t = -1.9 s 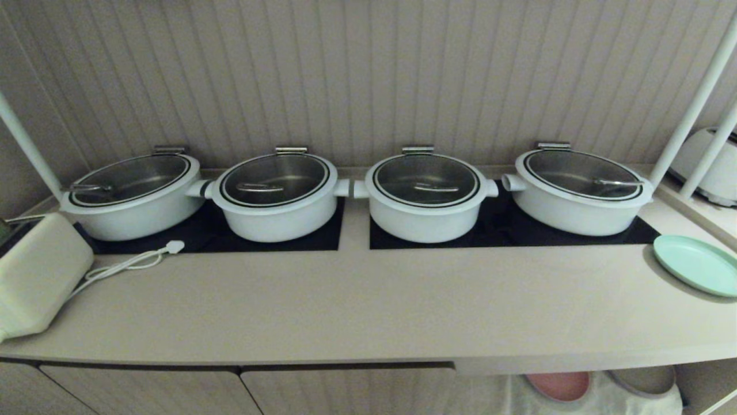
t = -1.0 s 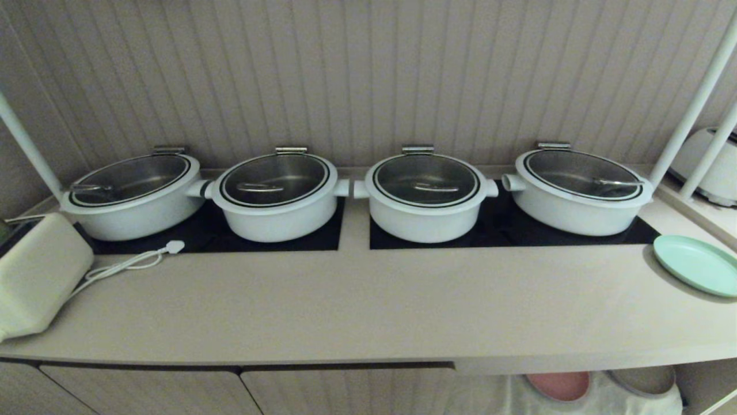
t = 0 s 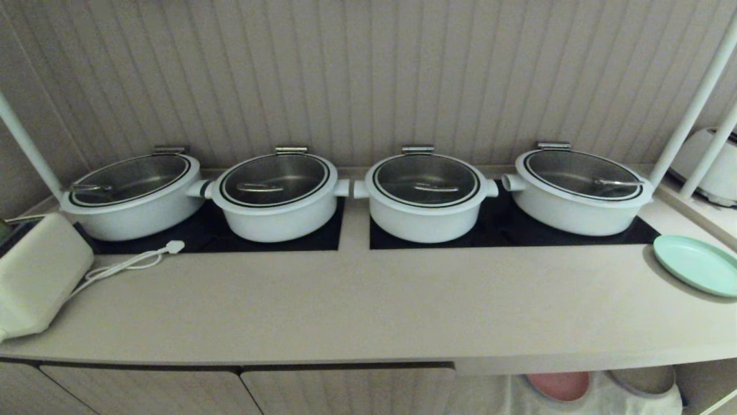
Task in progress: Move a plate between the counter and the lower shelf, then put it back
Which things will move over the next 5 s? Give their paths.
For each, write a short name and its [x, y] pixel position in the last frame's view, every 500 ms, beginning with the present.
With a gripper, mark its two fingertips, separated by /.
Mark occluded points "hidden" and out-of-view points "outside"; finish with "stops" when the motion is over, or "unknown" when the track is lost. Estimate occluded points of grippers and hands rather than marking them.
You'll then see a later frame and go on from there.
mint green plate: [701, 265] [701, 265] [694, 264] [661, 264] [621, 265] [580, 265] [539, 265] [509, 265] [505, 267] [506, 267] [508, 272]

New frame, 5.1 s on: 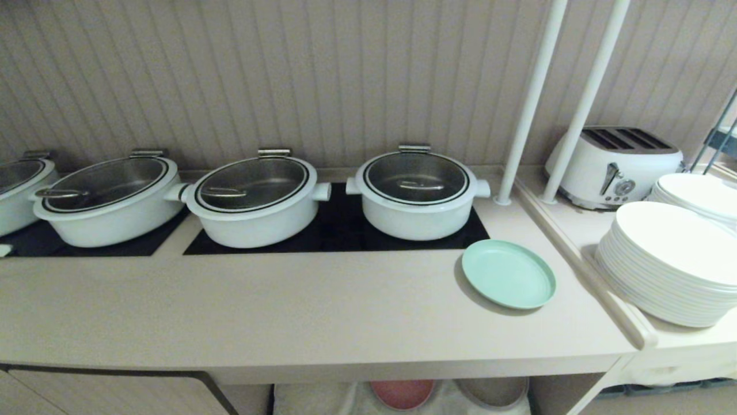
robot's right gripper: outside outside outside outside outside [666, 272]/[669, 272] [618, 277]/[620, 277] [587, 281]/[589, 280] [566, 273]/[568, 273] [561, 268]/[562, 267] [548, 273]/[573, 268]

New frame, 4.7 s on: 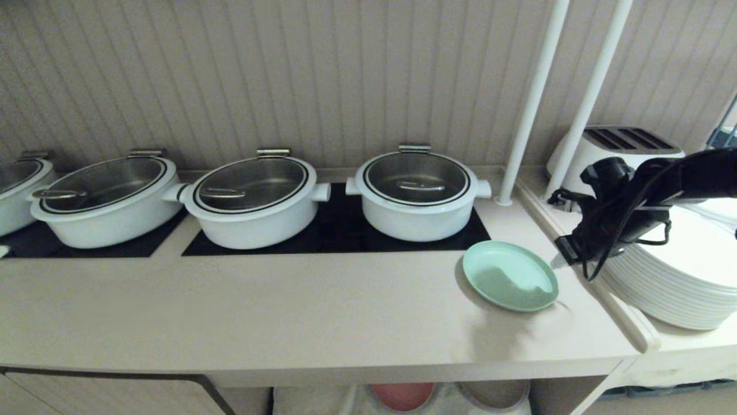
mint green plate: [509, 276] [510, 276] [510, 275] [508, 274] [507, 275] [510, 285] [516, 296] [517, 298] [514, 293] [512, 288] [509, 284]
robot's right gripper: [556, 269]/[569, 266] [543, 276]/[573, 270] [536, 284]/[572, 275] [527, 287]/[565, 279] [537, 286]/[556, 282] [550, 284]/[554, 284] [560, 291]/[563, 290] [562, 288]/[565, 288] [561, 288]/[564, 289] [563, 289]/[565, 290] [557, 287]/[560, 288]

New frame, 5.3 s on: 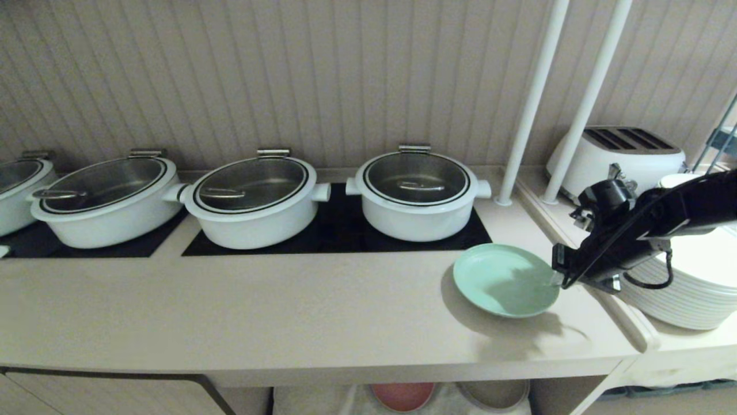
mint green plate: [507, 280] [504, 277] [504, 277] [501, 278] [506, 282] [520, 293] [541, 320] [556, 355] [571, 391] [583, 414] [586, 414]
robot's right gripper: [555, 286]/[558, 287] [554, 286]/[556, 288] [555, 285]/[558, 286] [549, 284]/[552, 285] [555, 289]/[558, 291] [574, 299]/[577, 300] [609, 332]/[612, 334] [639, 385]/[642, 387] outside outside outside

